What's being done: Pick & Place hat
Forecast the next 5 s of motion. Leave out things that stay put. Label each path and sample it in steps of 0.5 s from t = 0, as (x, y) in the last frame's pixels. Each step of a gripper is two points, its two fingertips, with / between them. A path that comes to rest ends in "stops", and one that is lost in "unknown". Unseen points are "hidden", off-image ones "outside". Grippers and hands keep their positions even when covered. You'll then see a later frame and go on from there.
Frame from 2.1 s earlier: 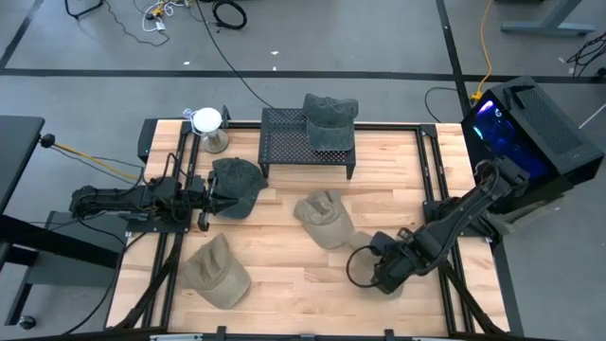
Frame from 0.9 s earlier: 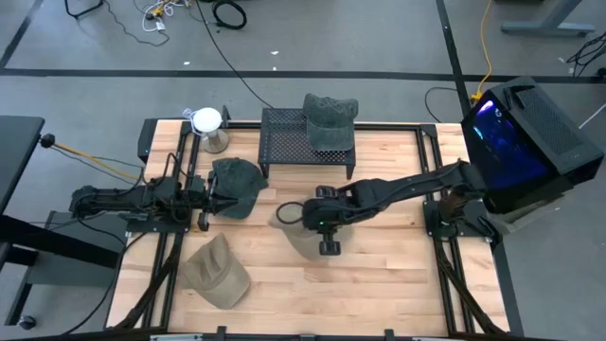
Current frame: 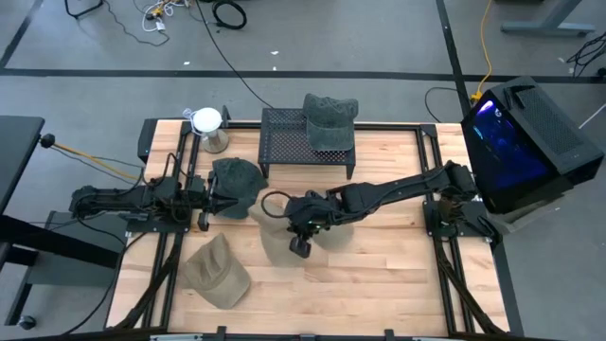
tan baseball cap: (280, 229) (279, 231) (277, 232) (276, 236) (275, 240) (275, 243) stops
robot's right gripper: (289, 229)/(289, 229) (276, 223)/(276, 223) (276, 229)/(276, 229) (274, 240)/(274, 240) (275, 243)/(275, 243) (276, 243)/(276, 243) (275, 244)/(276, 243) (272, 246)/(276, 241) (267, 238)/(269, 234) (268, 213)/(268, 213) (268, 205)/(268, 205)

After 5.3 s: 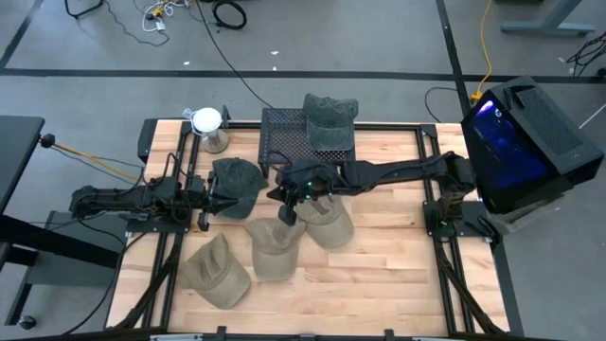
robot's right gripper: (268, 194)/(268, 194) (272, 186)/(272, 186) (291, 191)/(291, 191) (306, 195)/(306, 195) (316, 208)/(316, 208) (339, 208)/(339, 208) (354, 206)/(354, 206) (358, 196)/(358, 196) (361, 191)/(361, 191) (365, 190)/(365, 190) (367, 191)/(367, 191)

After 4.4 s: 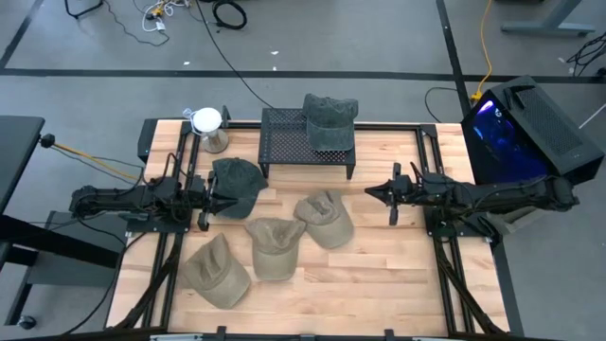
robot's left gripper: (238, 201)/(237, 203) (238, 201)/(237, 203) (238, 201)/(237, 203) (238, 201)/(237, 203) (238, 201)/(237, 203) (238, 201)/(237, 203) (238, 200)/(237, 203) (238, 195)/(237, 197) (232, 185)/(232, 186) (228, 176)/(228, 178) (234, 179)/(235, 180)

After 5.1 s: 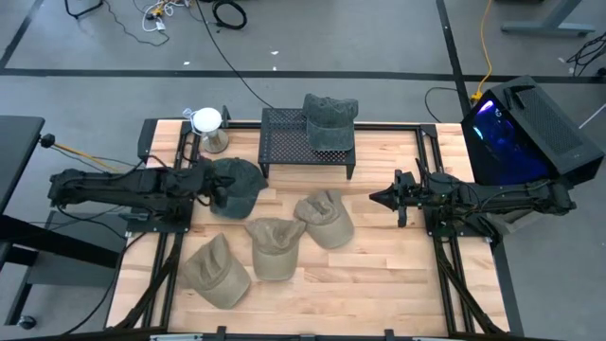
robot's left gripper: (235, 180)/(236, 181) (232, 191)/(238, 197) (232, 189)/(239, 196) (225, 175)/(232, 183) (216, 174)/(226, 178) (220, 175)/(232, 180) (220, 176)/(236, 181) (226, 182)/(236, 186) (229, 183)/(232, 184) (228, 185)/(229, 185) (226, 179)/(226, 179)

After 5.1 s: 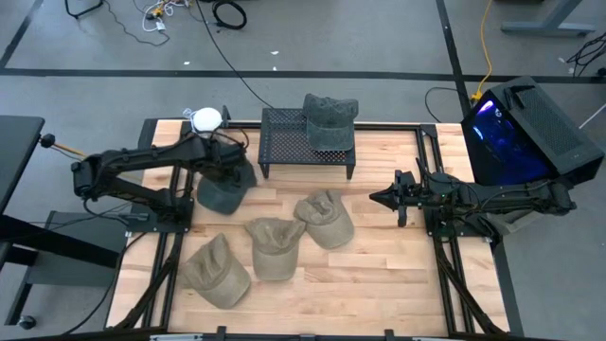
dark green baseball cap: (225, 183) (225, 161) (234, 140) (259, 117) (287, 105) (309, 102) (320, 106) (327, 108) (334, 111) stops
robot's left gripper: (225, 176)/(225, 176) (225, 156)/(225, 156) (229, 133)/(229, 133) (253, 113)/(253, 113) (278, 99)/(278, 99) (305, 96)/(305, 96) (319, 103)/(319, 103) (329, 105)/(329, 105) stops

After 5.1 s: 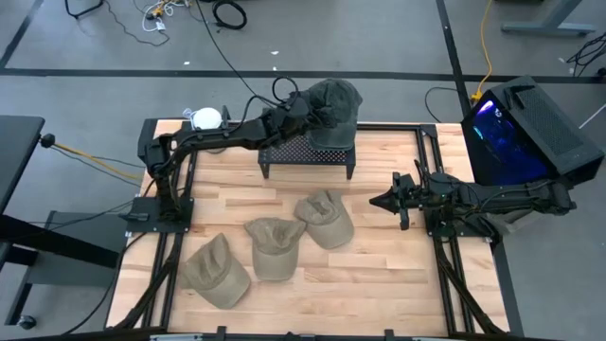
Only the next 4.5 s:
robot's left gripper: (330, 107)/(330, 107) (328, 110)/(329, 110) (327, 111)/(329, 111) (327, 113)/(334, 114) (327, 113)/(337, 115) (328, 109)/(339, 112) (327, 108)/(340, 113) stops

